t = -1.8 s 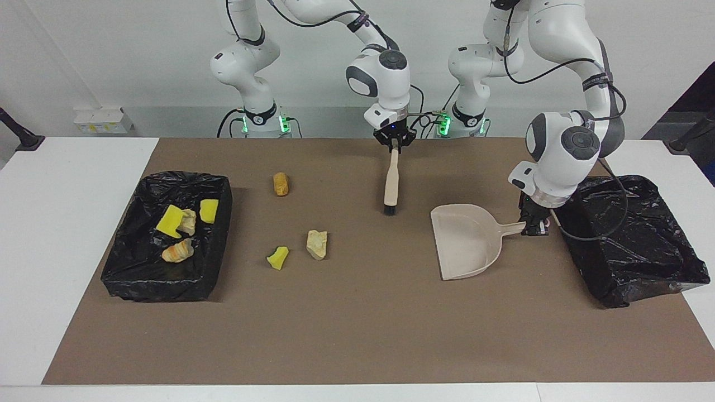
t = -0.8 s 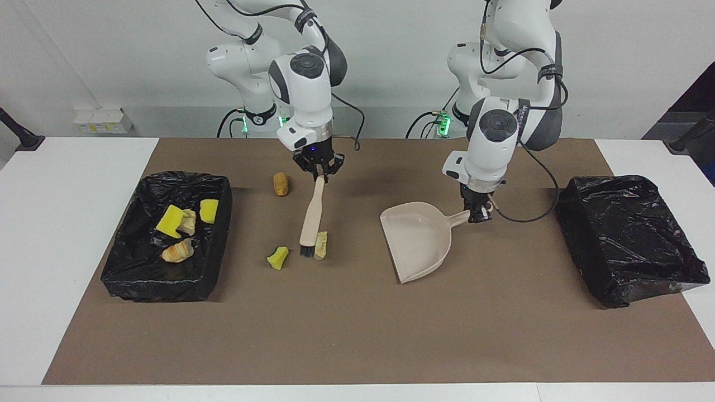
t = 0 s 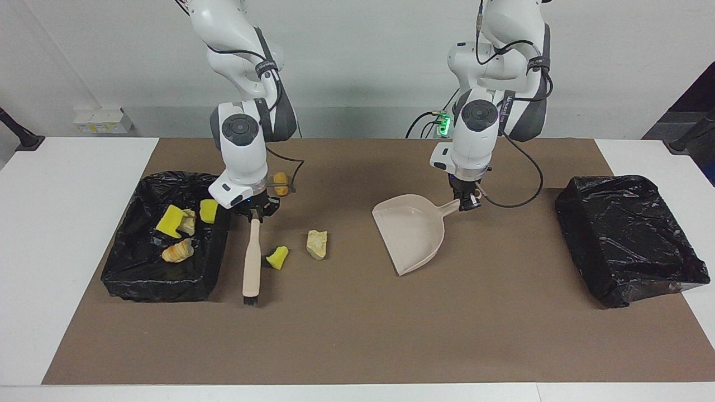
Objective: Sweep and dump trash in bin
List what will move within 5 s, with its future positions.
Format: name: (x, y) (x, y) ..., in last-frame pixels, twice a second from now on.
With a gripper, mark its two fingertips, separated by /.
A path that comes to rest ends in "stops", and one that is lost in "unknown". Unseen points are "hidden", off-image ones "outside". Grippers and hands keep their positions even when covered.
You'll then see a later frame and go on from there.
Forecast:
beige hand brush: (252, 259) (299, 246) (336, 229) (373, 211) (377, 206) (378, 205) (372, 198) (356, 195) (375, 196) (404, 198) (413, 198)
beige dustpan: (410, 230) (402, 230) (400, 228) (398, 227) (392, 226) (399, 224) (410, 225) (405, 223) (416, 222) (431, 221) (431, 223)
yellow and green sponge piece: (277, 257) (309, 240) (346, 224) (384, 208) (389, 206) (387, 203) (386, 201) (370, 200) (389, 202) (418, 205) (418, 211)
pale yellow chunk: (317, 243) (323, 242) (359, 227) (396, 212) (398, 211) (400, 210) (407, 210) (403, 207) (416, 207) (432, 209) (432, 212)
robot's left gripper: (457, 201)/(462, 209) (448, 200)/(453, 208) (442, 199)/(447, 206) (443, 201)/(447, 209) (440, 205)/(443, 213) (447, 207)/(451, 215) (459, 209)/(462, 218) (455, 208)/(458, 217) (465, 208)/(469, 217) (487, 204)/(491, 213) (482, 206)/(485, 215)
robot's right gripper: (252, 221)/(261, 221) (290, 210)/(299, 210) (340, 196)/(348, 195) (362, 179)/(370, 178) (366, 174)/(374, 173) (365, 173)/(373, 172) (361, 167)/(369, 166) (346, 160)/(355, 160) (358, 160)/(367, 159) (400, 165)/(408, 164) (412, 170)/(421, 169)

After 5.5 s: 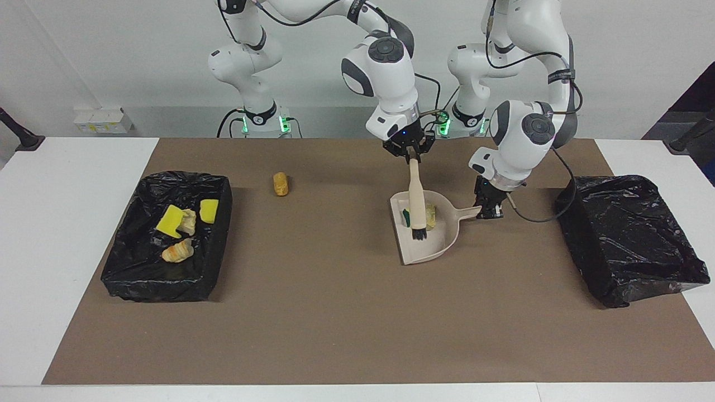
beige hand brush: (417, 197) (365, 187) (307, 174) (269, 158) (263, 157) (279, 171) (319, 191) (352, 196) (377, 197) (383, 190) (381, 183)
beige dustpan: (427, 226) (401, 213) (393, 209) (390, 209) (389, 205) (389, 205) (389, 205) (391, 205) (397, 210) (411, 219) (427, 224)
yellow and green sponge piece: (411, 217) (387, 206) (379, 200) (375, 201) (375, 199) (375, 199) (375, 199) (387, 201) (399, 206) (410, 215) (426, 220)
pale yellow chunk: (428, 216) (401, 204) (395, 200) (392, 200) (391, 197) (391, 197) (391, 197) (400, 198) (410, 203) (423, 210) (439, 217)
orange-brown nugget: (280, 183) (280, 183) (280, 183) (280, 183) (281, 184) (290, 186) (333, 196) (364, 203) (387, 210) (397, 217) (412, 222)
robot's left gripper: (476, 209)/(479, 218) (449, 203)/(451, 211) (442, 198)/(444, 207) (436, 193)/(438, 201) (437, 190)/(439, 198) (437, 190)/(439, 198) (437, 190)/(439, 198) (437, 189)/(440, 198) (444, 193)/(447, 201) (457, 199)/(460, 207) (473, 206)/(477, 214)
robot's right gripper: (409, 163)/(418, 162) (358, 150)/(367, 150) (308, 138)/(316, 139) (267, 123)/(275, 123) (263, 124)/(270, 124) (284, 140)/(291, 141) (325, 159)/(332, 160) (362, 168)/(370, 169) (380, 166)/(388, 167) (378, 160)/(386, 159) (369, 151)/(377, 150)

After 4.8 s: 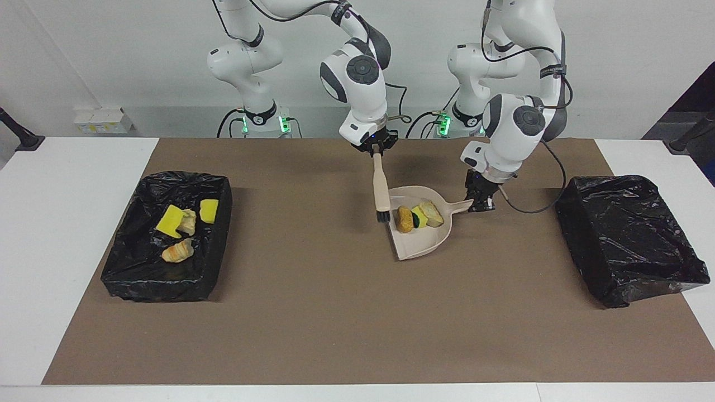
beige dustpan: (420, 221) (444, 229) (496, 240) (561, 234) (605, 222) (644, 211) (666, 205) (681, 200) (665, 205) (634, 215) (588, 234)
yellow and green sponge piece: (419, 217) (444, 226) (496, 234) (562, 229) (603, 218) (640, 208) (640, 210) (627, 215) hidden hidden hidden
pale yellow chunk: (431, 213) (456, 222) (508, 231) (573, 228) (617, 216) (657, 205) (657, 207) (642, 213) hidden hidden (637, 217)
orange-brown nugget: (404, 219) (429, 228) (480, 239) (545, 233) (587, 220) (622, 211) (623, 212) (610, 216) hidden hidden hidden
robot's left gripper: (467, 203)/(471, 211) (493, 211)/(497, 220) (551, 221)/(556, 231) (619, 218)/(626, 228) (676, 195)/(683, 205) outside outside outside outside outside (653, 197)/(663, 206)
robot's right gripper: (372, 156)/(380, 155) (369, 148)/(378, 147) (378, 148)/(387, 147) (381, 150)/(389, 149) (385, 145)/(392, 145) (376, 147)/(384, 147) (376, 148)/(383, 148) (373, 148)/(388, 148) (361, 158)/(389, 159) (320, 154)/(351, 156) (263, 149)/(298, 153)

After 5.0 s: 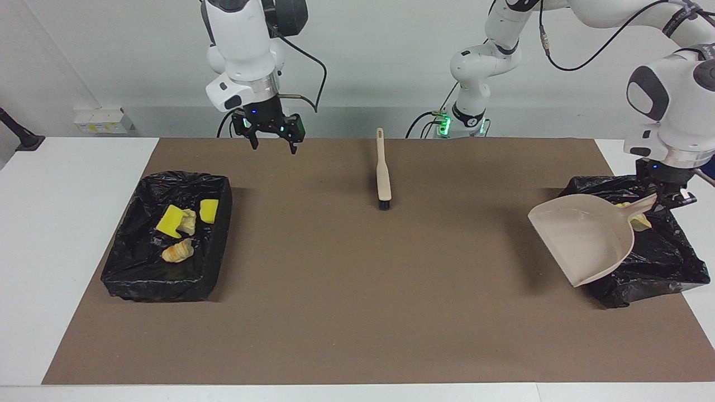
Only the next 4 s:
beige dustpan: (584, 236) (533, 261) (482, 286) (423, 283) (391, 279) stops
robot's left gripper: (650, 198)/(659, 207) (569, 217)/(579, 224) (491, 227)/(502, 230) (415, 227)/(426, 228) (380, 227)/(390, 228) (405, 230)/(436, 228) (479, 237)/(512, 234) (544, 203)/(579, 204) (547, 170)/(584, 171)
robot's right gripper: (259, 148)/(294, 152) (224, 146)/(264, 151) (221, 150)/(261, 155) (212, 147)/(252, 152) (201, 143)/(241, 148) (200, 140)/(240, 144) (195, 140)/(235, 145) (193, 141)/(232, 146) (207, 135)/(246, 139)

